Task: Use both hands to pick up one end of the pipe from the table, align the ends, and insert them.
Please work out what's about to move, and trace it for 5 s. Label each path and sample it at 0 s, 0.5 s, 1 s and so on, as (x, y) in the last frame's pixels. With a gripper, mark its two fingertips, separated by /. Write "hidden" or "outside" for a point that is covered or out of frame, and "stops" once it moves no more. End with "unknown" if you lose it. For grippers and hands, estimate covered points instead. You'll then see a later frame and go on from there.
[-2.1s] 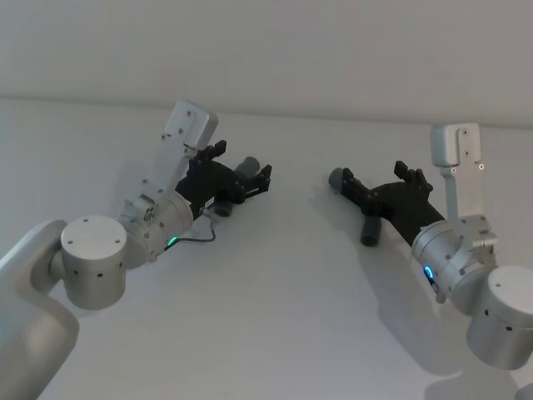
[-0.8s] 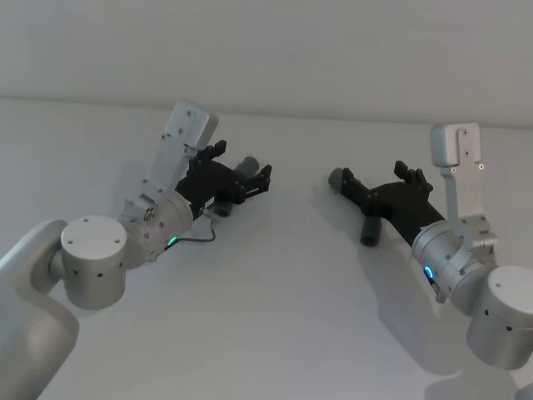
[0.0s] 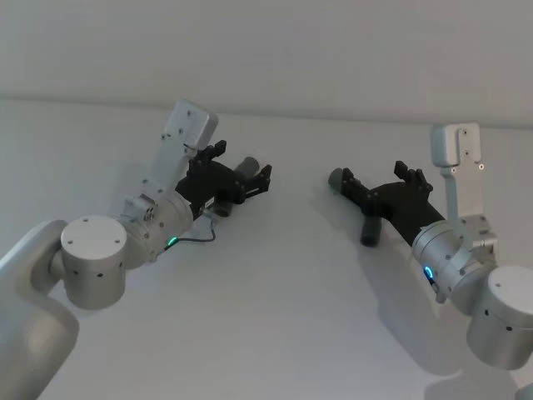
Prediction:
robot's left gripper: (225, 144)/(269, 170) (226, 144)/(269, 170) (227, 139)/(271, 164) (236, 113)/(283, 137) (239, 126)/(285, 146) (235, 141)/(280, 159) (231, 151)/(276, 170) (223, 165)/(266, 185) (213, 177)/(255, 199) (211, 178)/(252, 201) (216, 180)/(244, 196)
robot's right gripper: (345, 172)/(396, 162) (345, 172)/(396, 162) (344, 167)/(394, 157) (340, 157)/(387, 145) (351, 169)/(398, 156) (346, 175)/(393, 160) (337, 187)/(383, 170) (335, 193)/(382, 176) (335, 196)/(381, 180) (336, 201)/(382, 185) (344, 199)/(374, 189)

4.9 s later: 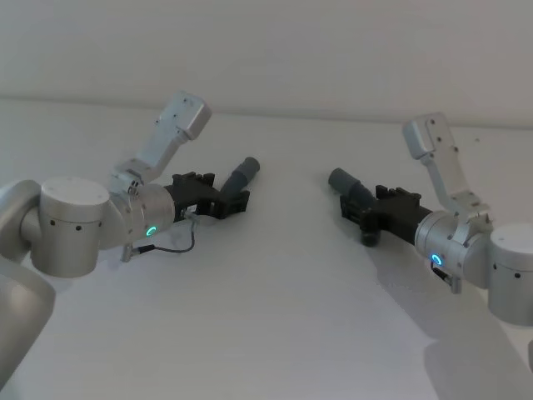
gray corrugated pipe with white connector: (237, 182) (235, 182) (235, 182) (235, 182) (235, 182) (235, 182) (235, 174) (243, 150) (254, 130) (265, 113) (271, 107)
gray corrugated pipe with socket: (361, 202) (362, 202) (363, 201) (363, 201) (363, 201) (367, 198) (384, 180) (401, 162) (410, 155) (411, 164) (417, 166)
robot's left gripper: (214, 179)/(246, 197) (223, 184)/(236, 192) (222, 184)/(236, 191) (222, 184)/(236, 191) (223, 184)/(236, 191) (223, 184)/(236, 192) (223, 174)/(235, 185) (229, 146)/(238, 161) (245, 118)/(250, 136) (260, 101)/(260, 120) (270, 94)/(266, 112)
robot's right gripper: (342, 199)/(377, 188) (353, 196)/(367, 192) (356, 196)/(365, 193) (356, 196)/(365, 193) (356, 196)/(365, 193) (359, 194)/(368, 191) (376, 174)/(385, 170) (394, 153)/(403, 146) (398, 151)/(406, 141) (400, 166)/(405, 156) (405, 172)/(409, 161)

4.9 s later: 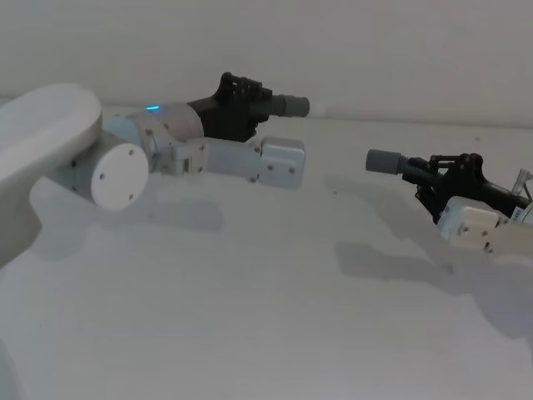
gray corrugated pipe with white connector: (270, 107) (276, 106) (281, 104) (284, 102) (287, 112) (292, 127) (292, 133) stops
gray corrugated pipe with socket: (417, 171) (418, 144) (417, 118) (424, 112) (429, 112) (428, 122) (425, 140) (416, 147) (411, 147) (410, 144) (409, 143)
robot's left gripper: (269, 94)/(266, 113) (273, 93)/(271, 112) (275, 92)/(276, 112) (273, 91)/(278, 111) (279, 102)/(282, 122) (287, 116)/(285, 135) (288, 122)/(285, 141) stops
robot's right gripper: (405, 173)/(409, 163) (405, 144)/(411, 134) (405, 120)/(412, 109) (413, 115)/(419, 103) (417, 112)/(423, 101) (416, 125)/(421, 113) (413, 145)/(416, 134) (404, 151)/(408, 139) (397, 153)/(400, 141) (399, 145)/(402, 134) (397, 147)/(400, 135)

